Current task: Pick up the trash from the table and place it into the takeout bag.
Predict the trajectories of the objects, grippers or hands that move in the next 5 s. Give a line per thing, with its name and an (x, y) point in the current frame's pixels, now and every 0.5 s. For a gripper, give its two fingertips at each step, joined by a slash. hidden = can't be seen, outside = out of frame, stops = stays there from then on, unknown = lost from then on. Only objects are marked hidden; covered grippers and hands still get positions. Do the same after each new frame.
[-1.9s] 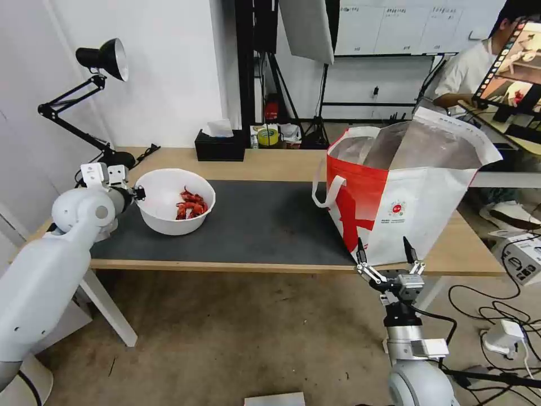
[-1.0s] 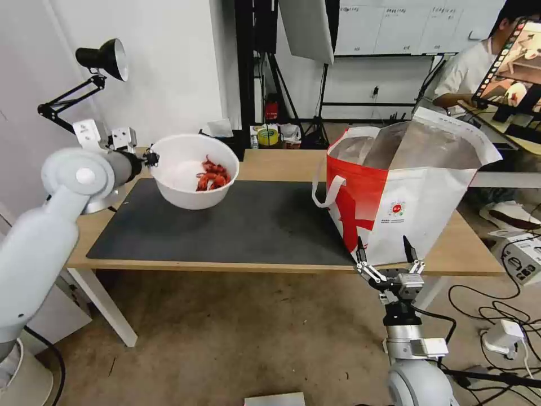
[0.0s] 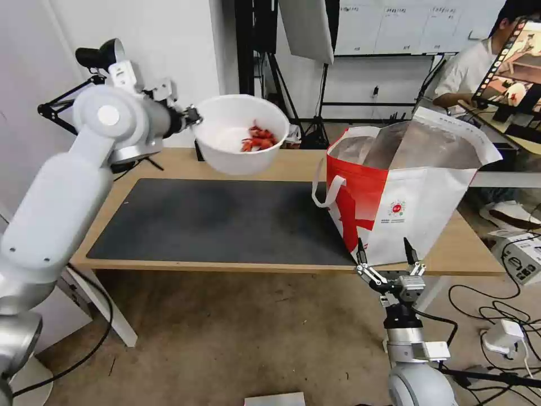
white bowl with red crayfish shells: (240, 134) (277, 107) (324, 100) (356, 104) (385, 111) (388, 125) (379, 134) (378, 138) (380, 141) (376, 140) (375, 142)
robot's left gripper: (194, 123)/(194, 123) (229, 92)/(229, 92) (279, 77)/(279, 77) (314, 82)/(315, 82) (340, 85)/(340, 85) (348, 102)/(348, 102) (337, 107)/(337, 107) (338, 111)/(338, 111) (341, 113)/(341, 113) (337, 114)/(337, 114) (337, 114)/(337, 114)

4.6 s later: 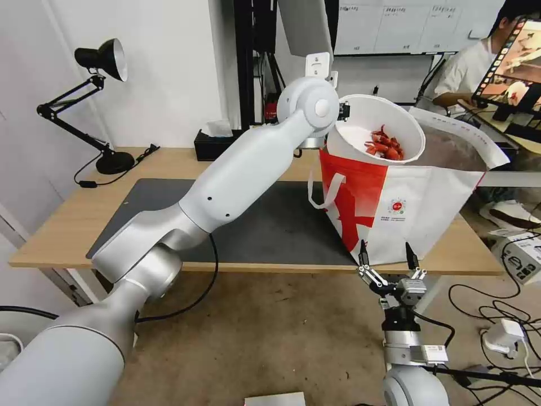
robot's left gripper: (337, 113)/(337, 113) (337, 116)/(337, 116) (337, 119)/(337, 119) (340, 121)/(343, 121) (330, 126)/(355, 124) (317, 118)/(358, 115) (291, 106)/(331, 101) (269, 117)/(307, 111) (244, 122)/(280, 117) (207, 134)/(242, 129) (173, 151)/(208, 146)
robot's right gripper: (406, 245)/(363, 243) (405, 244)/(363, 242) (406, 245)/(363, 242) (406, 245)/(364, 243) (406, 244)/(363, 241) (407, 241)/(364, 239) (407, 240)/(364, 238) (405, 237)/(362, 235) (404, 236)/(362, 235) (402, 236)/(359, 236) (397, 237)/(355, 237)

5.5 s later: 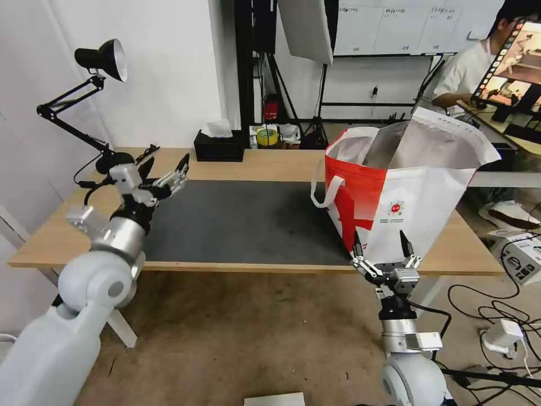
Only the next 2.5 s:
robot's left gripper: (151, 162)/(187, 158) (134, 194)/(173, 189) (130, 222)/(172, 219) (123, 234)/(167, 230) stops

